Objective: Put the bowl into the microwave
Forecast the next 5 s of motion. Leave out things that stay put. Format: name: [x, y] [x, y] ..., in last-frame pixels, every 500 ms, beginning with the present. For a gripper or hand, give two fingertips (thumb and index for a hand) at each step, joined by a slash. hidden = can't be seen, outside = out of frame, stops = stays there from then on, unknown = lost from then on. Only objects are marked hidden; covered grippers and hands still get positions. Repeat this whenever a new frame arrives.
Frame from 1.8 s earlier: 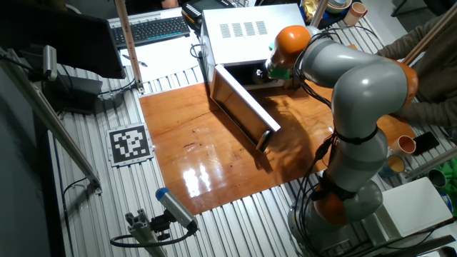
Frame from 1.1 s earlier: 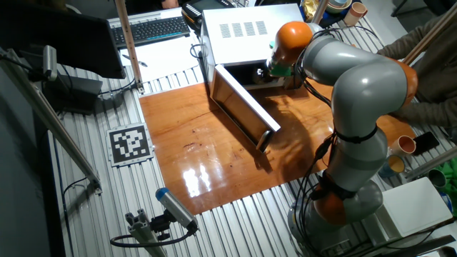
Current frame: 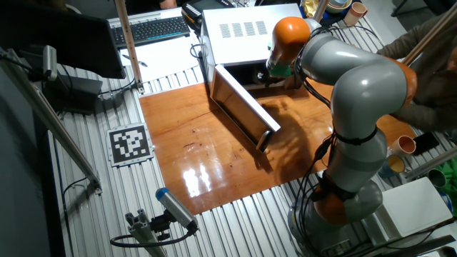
microwave door: [242, 109] [242, 109] [242, 109] [242, 109] [243, 108] [247, 103] [252, 96] [254, 89] stops

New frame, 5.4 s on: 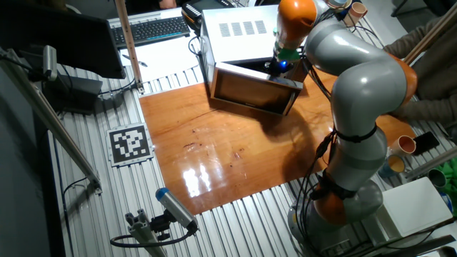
microwave door: [254, 89] [254, 89] [254, 89] [254, 89] [254, 89] [254, 89] [254, 89] [254, 89] [254, 85] [254, 82] [253, 79]
gripper: [274, 76]/[274, 76] [277, 74]/[277, 74] [279, 74]/[279, 74] [279, 74]/[279, 74] [279, 74]/[279, 74] [284, 73]/[284, 73] [283, 76]/[283, 76] [278, 82]/[278, 82] [273, 84]/[273, 84] [279, 76]/[279, 76] [276, 72]/[276, 72]

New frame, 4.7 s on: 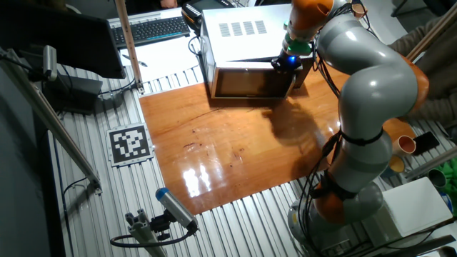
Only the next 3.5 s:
human hand on the left: [175, 6]/[171, 8] [175, 6]/[171, 8] [175, 6]/[171, 8] [174, 6]/[169, 8] [173, 4]/[168, 6] [173, 7]/[168, 9] [174, 14]/[168, 16] [175, 19]/[169, 22]
gripper: [279, 74]/[279, 74] [273, 71]/[273, 71] [272, 70]/[272, 70] [276, 76]/[276, 76] [274, 85]/[274, 85] [276, 83]/[276, 83] [282, 80]/[282, 80] [282, 80]/[282, 80]

